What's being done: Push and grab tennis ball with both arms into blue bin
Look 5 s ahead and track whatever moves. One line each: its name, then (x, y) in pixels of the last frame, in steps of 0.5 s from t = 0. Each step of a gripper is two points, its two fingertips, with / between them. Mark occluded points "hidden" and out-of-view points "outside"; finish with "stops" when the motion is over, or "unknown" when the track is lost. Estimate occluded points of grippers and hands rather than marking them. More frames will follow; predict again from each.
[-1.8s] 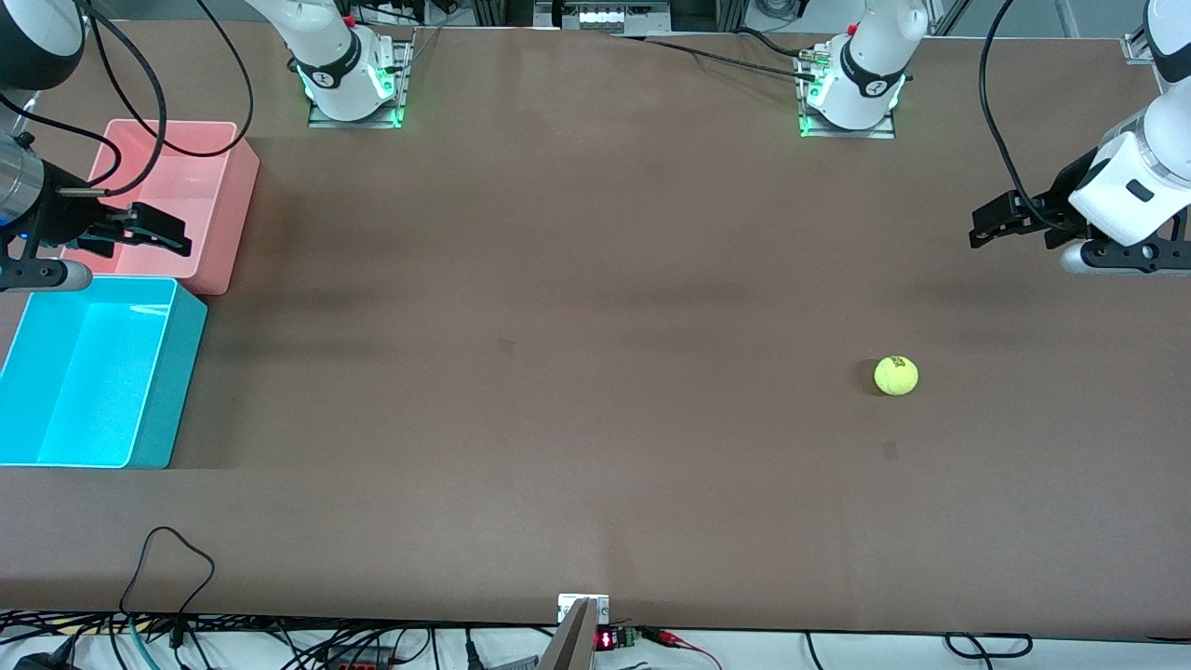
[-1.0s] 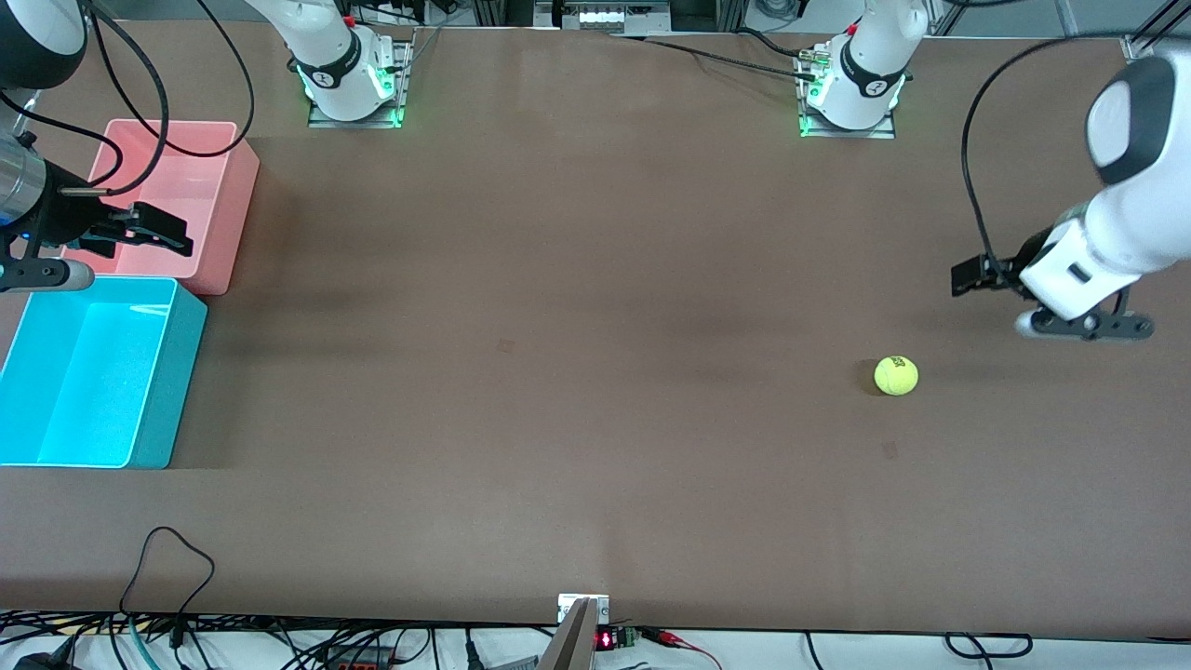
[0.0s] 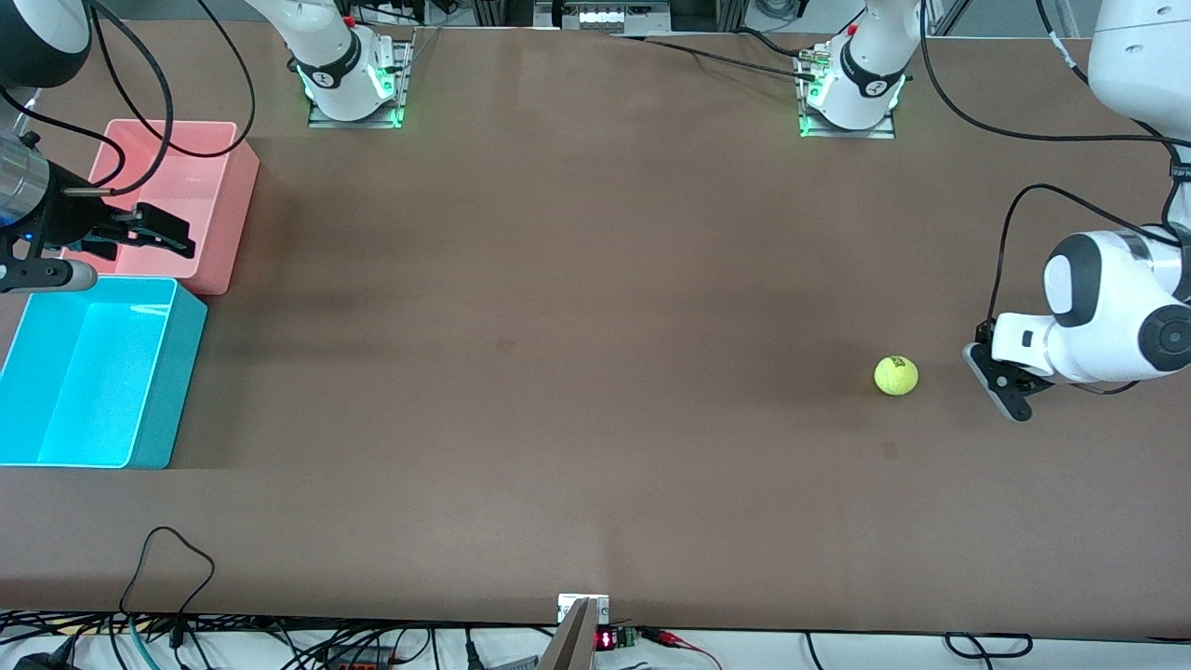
yellow tennis ball: (895, 376) (895, 376) (846, 370) (732, 356) (619, 342) (494, 318) (374, 294) hidden hidden hidden hidden
robot's left gripper: (976, 359)/(977, 360) (978, 379)/(978, 380) (970, 383)/(970, 384) (817, 372)/(817, 373) (889, 385)/(890, 385) (946, 396)/(946, 397) (952, 372)/(980, 394) (951, 349)/(1024, 368) (998, 342)/(1075, 343) (1007, 311)/(1082, 309) (1017, 287)/(1091, 283)
robot's right gripper: (118, 253)/(189, 251) (115, 253)/(185, 251) (113, 253)/(184, 251) (147, 264)/(213, 261) (218, 289)/(278, 284) (265, 300)/(318, 294) (288, 279)/(334, 261) (291, 284)/(331, 260) (288, 290)/(327, 265) (281, 292)/(315, 260) (252, 281)/(280, 243)

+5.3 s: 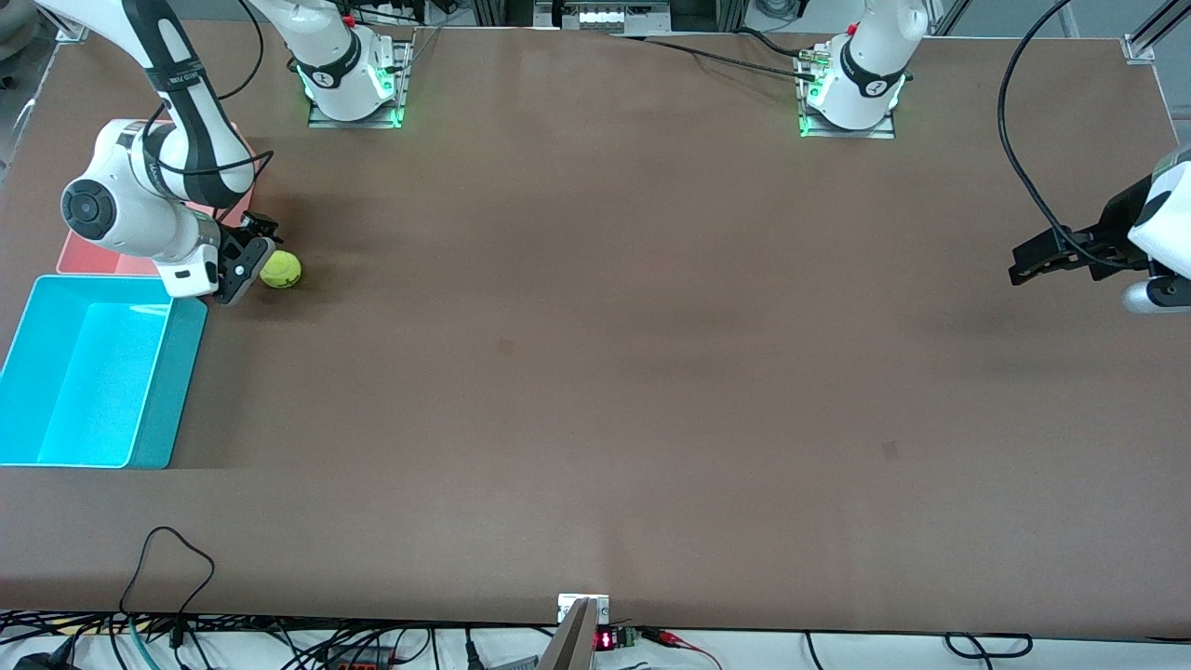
yellow tennis ball: (281, 270) (281, 270) (281, 270) (281, 271) (268, 279) (246, 291) (171, 307) (115, 309) (122, 313) (135, 315) (141, 318)
robot's left gripper: (1015, 277)/(1088, 274) (1014, 285)/(1085, 281) (1020, 282)/(1091, 278) (1006, 276)/(1077, 273) (1008, 276)/(1078, 272) (1007, 276)/(1077, 272) (989, 274)/(1060, 273) stops
robot's right gripper: (248, 280)/(275, 241) (255, 284)/(282, 246) (260, 287)/(287, 250) (263, 286)/(288, 252) (268, 283)/(286, 257) (239, 298)/(265, 276) (161, 313)/(198, 300) (94, 308)/(133, 301) (115, 312)/(150, 308) (124, 312)/(160, 308) (112, 314)/(161, 309)

